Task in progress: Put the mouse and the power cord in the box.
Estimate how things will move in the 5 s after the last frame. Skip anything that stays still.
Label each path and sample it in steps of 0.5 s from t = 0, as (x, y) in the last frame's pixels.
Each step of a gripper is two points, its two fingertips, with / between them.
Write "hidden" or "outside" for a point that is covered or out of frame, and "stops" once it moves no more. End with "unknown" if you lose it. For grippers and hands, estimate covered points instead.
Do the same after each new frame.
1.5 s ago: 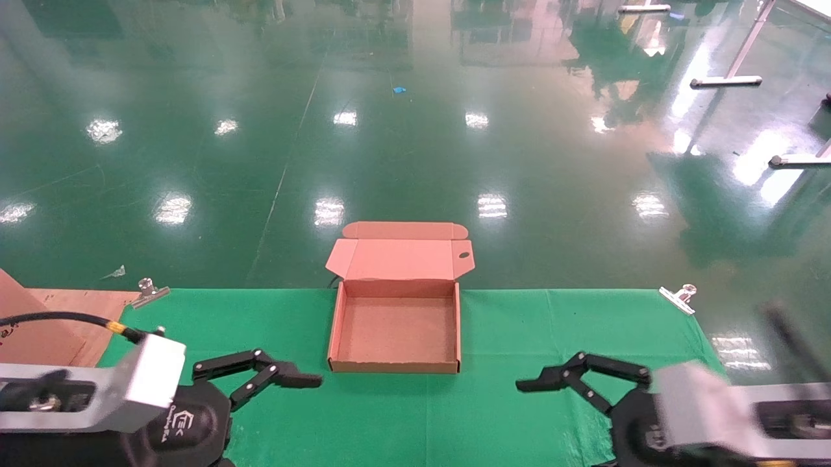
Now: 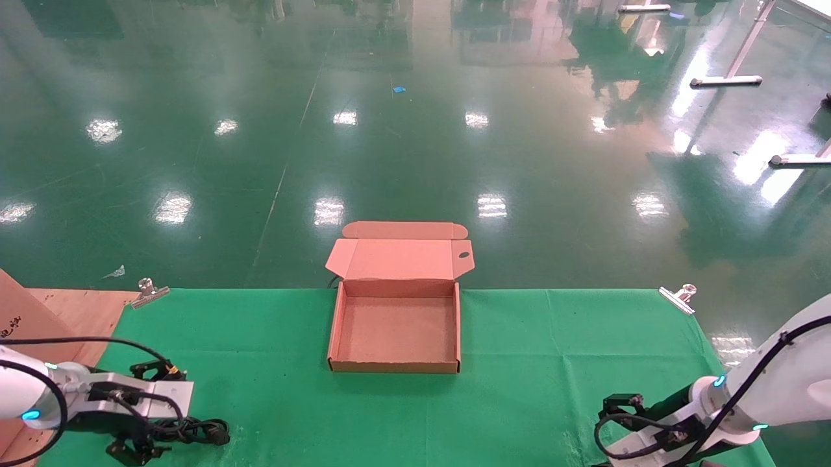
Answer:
black coiled power cord: (186, 431) (186, 431) (186, 431) (187, 426) (185, 429) (209, 403) (274, 337) (318, 260) (331, 233) (348, 238) (374, 259)
black wired mouse: hidden hidden hidden hidden hidden (636, 432) (551, 361) (481, 286) (473, 273) (486, 287) (494, 310)
robot's left gripper: (161, 443)/(177, 391) (164, 443)/(178, 392) (162, 447)/(177, 399) (166, 440)/(176, 406) (168, 434)/(173, 419) (195, 407)/(199, 395) (264, 341)/(269, 328) (306, 247)/(309, 235) (319, 237)/(322, 226) (339, 233)/(341, 223) (375, 263)/(375, 253)
robot's right gripper: outside/(608, 439) outside/(608, 436) outside/(610, 434) outside/(613, 452) outside (601, 430)/(599, 425) (538, 335)/(536, 330) (472, 251)/(470, 247) (458, 228)/(457, 224) (468, 243)/(467, 239) (479, 275)/(478, 271)

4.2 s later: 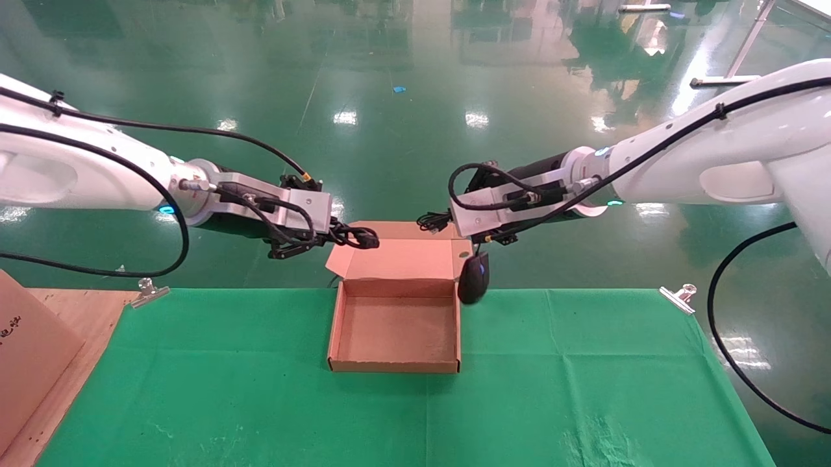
black coiled power cord: (334, 235) (357, 240) (386, 278) (410, 320) (414, 333) (414, 339) (414, 344) stops
black wired mouse: (474, 278) (493, 293) (490, 324) (486, 336) (468, 330) (445, 322) (427, 315) hidden hidden (427, 311) (427, 311)
robot's left gripper: (326, 236)/(328, 225) (352, 238)/(353, 228) (384, 278)/(383, 268) (386, 285)/(385, 273) (367, 271)/(364, 244) (296, 242)/(282, 197) (245, 244)/(223, 193) (238, 242)/(213, 192) (241, 243)/(217, 192) (258, 241)/(231, 189) (278, 253)/(252, 196)
robot's right gripper: (459, 230)/(458, 226) (474, 256)/(473, 252) (482, 284)/(481, 279) (480, 285)/(479, 281) (457, 263)/(456, 259) (407, 256)/(406, 252) (398, 314)/(396, 310) (402, 325)/(400, 319) (405, 330)/(398, 313) (396, 370)/(390, 327) (393, 393)/(401, 331)

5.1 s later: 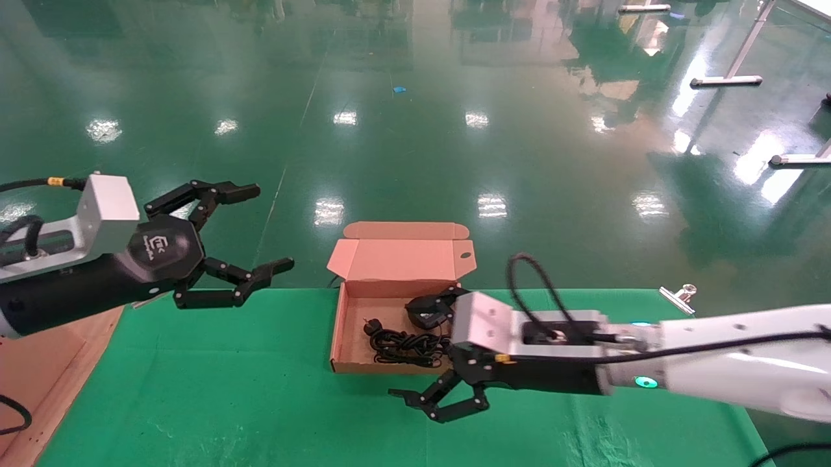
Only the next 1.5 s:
robot's left gripper: (282, 259)/(256, 200) (299, 311)/(280, 237) (308, 432)/(306, 324) unknown
robot's right gripper: (396, 395)/(405, 330) (429, 411)/(443, 331) outside/(501, 361) unknown

